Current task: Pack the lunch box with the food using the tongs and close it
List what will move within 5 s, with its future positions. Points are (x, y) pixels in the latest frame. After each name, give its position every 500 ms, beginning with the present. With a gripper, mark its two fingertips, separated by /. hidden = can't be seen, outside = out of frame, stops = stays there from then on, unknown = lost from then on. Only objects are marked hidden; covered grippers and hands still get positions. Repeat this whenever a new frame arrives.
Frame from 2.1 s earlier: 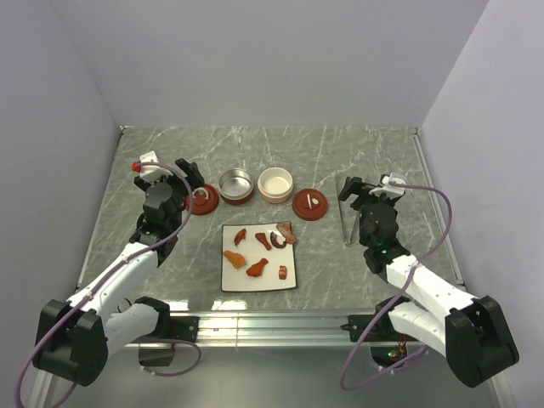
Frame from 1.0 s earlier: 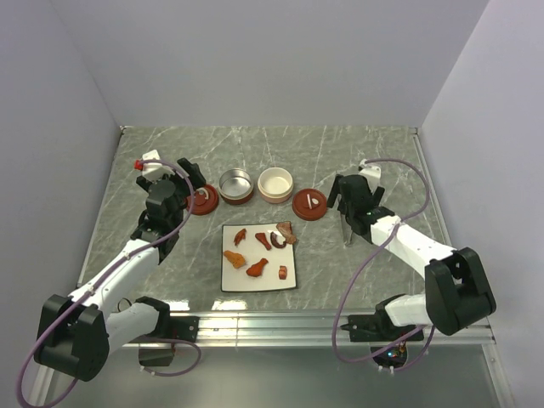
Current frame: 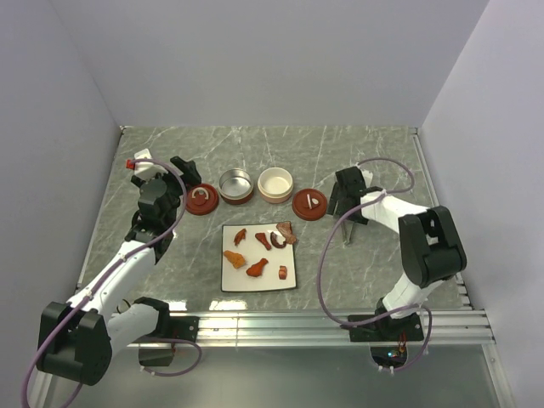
metal tongs: (347, 207) (347, 198) (346, 190) (334, 193) (312, 223) (312, 250) (310, 255) (310, 256) (313, 254) (314, 240) (297, 216)
brown meat slice: (286, 232) (286, 232) (286, 232) (286, 232) (286, 232) (286, 232) (286, 232) (289, 231) (298, 225) (298, 207) (282, 183)
robot's right gripper: (334, 213)/(356, 220) (335, 211)/(349, 214) (341, 196)/(353, 200) (328, 199)/(341, 201) (309, 239)/(322, 237) (312, 262)/(323, 260) (311, 267)/(322, 265) (309, 269)/(318, 267) (314, 266)/(319, 265) (314, 251)/(319, 250) (295, 219)/(300, 218)

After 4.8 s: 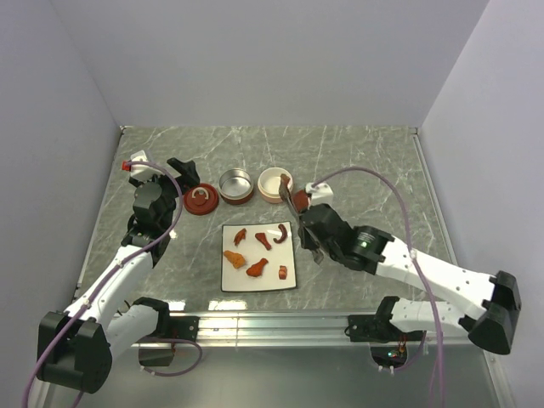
metal tongs: (300, 220) (293, 210) (292, 207) (292, 205) (296, 207) (300, 213) (303, 237) (303, 254) (301, 255) (299, 256) (295, 253)
brown meat slice: (285, 184) (279, 181) (275, 183) stops
robot's right gripper: (300, 231)/(306, 229) (293, 217)/(298, 216) (291, 214)/(296, 212) (290, 213)/(299, 211) (294, 204)/(304, 202) (298, 227)/(308, 224) (302, 257)/(313, 254) (302, 266)/(312, 263) (302, 268)/(312, 264) (297, 267)/(306, 263) (298, 262)/(304, 259)

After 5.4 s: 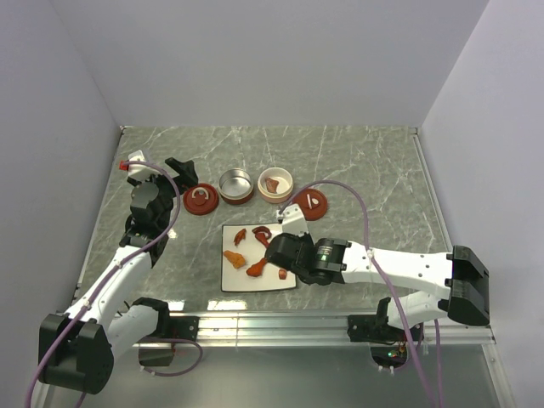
metal tongs: (292, 249) (289, 251) (285, 255) (282, 257) (281, 258) (279, 258) (277, 259) (277, 255) (280, 254) (286, 257) (282, 263)
dark curved octopus tentacle: (263, 231) (262, 231) (261, 230) (260, 230) (259, 230) (257, 229) (253, 230) (251, 235) stops
robot's right gripper: (295, 252)/(300, 250) (286, 256)/(294, 252) (284, 264)/(292, 259) (284, 269)/(293, 263) (285, 269)/(295, 262) (284, 269)/(294, 262) (285, 269)/(290, 265) (285, 262)/(289, 259) (281, 265)/(293, 257) (288, 265)/(302, 257) (283, 277)/(296, 268)

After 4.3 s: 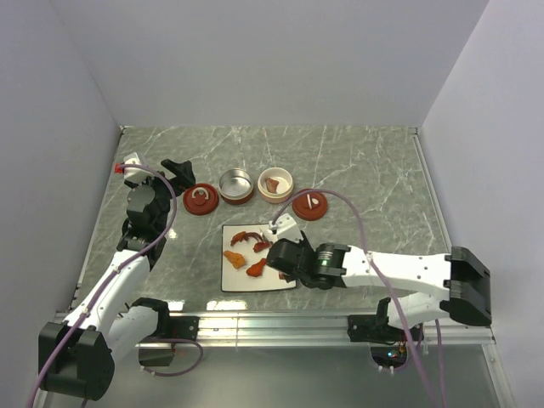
metal tongs: (287, 254) (284, 260) (281, 265) (280, 267) (281, 266) (284, 262) (286, 263) (287, 272) (286, 276) (283, 275) (280, 273)
small dark red drumstick: (262, 246) (262, 246) (262, 245) (258, 244) (261, 244) (267, 250) (269, 252) stops
robot's right gripper: (287, 265)/(300, 257) (285, 271)/(298, 262) (283, 281)/(296, 272) (286, 282)/(293, 277) (288, 274)/(294, 270) (284, 266)/(292, 260) (285, 270)/(298, 263) (288, 287)/(302, 279) (288, 291)/(303, 283) (282, 287)/(297, 278) (282, 285)/(291, 279)

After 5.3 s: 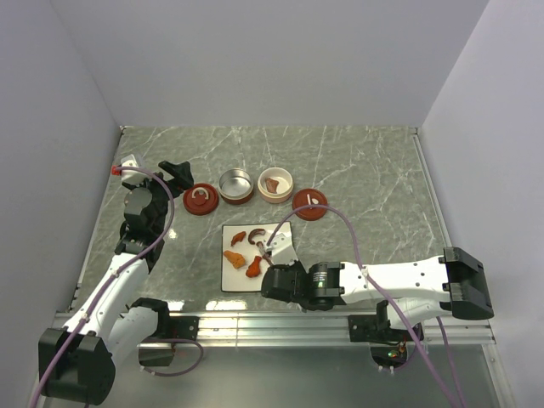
metal tongs: (280, 273) (287, 263) (289, 216) (287, 189) (285, 184) (283, 207) (280, 233) (283, 248) (282, 257) (277, 261) (275, 260)
small dark red drumstick: (268, 256) (270, 247) (272, 200) (274, 178) (272, 187) stops
robot's right gripper: (284, 285)/(291, 280) (289, 271)/(295, 267) (290, 227)/(296, 224) (290, 199)/(295, 197) (284, 197)/(296, 191) (282, 212)/(295, 205) (278, 246)/(290, 238) (282, 256)/(295, 248) (283, 265)/(296, 257) (284, 269)/(296, 260) (281, 269)/(290, 262)

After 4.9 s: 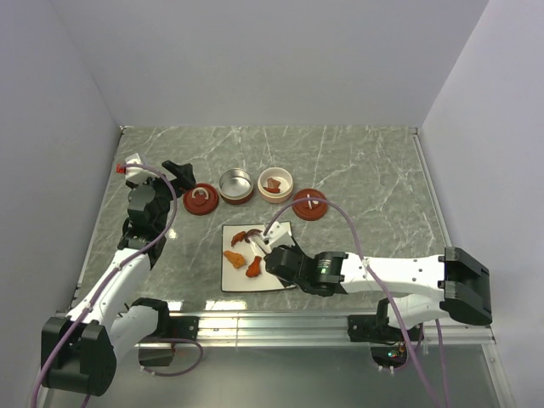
metal tongs: (275, 261) (275, 259) (278, 250) (282, 228) (271, 199) (259, 197) (256, 200) (260, 197) (263, 218) (262, 258) (267, 274)
dark curved octopus tentacle: (252, 234) (252, 232) (254, 221) (256, 197) (242, 173) (234, 180) (235, 191) stops
robot's right gripper: (281, 269)/(291, 261) (284, 269)/(289, 264) (288, 262)/(293, 258) (288, 240)/(294, 237) (273, 207)/(278, 204) (260, 210)/(265, 206) (260, 209)/(269, 201) (261, 208)/(272, 199) (263, 232)/(273, 223) (268, 275)/(278, 265) (273, 289)/(283, 279)

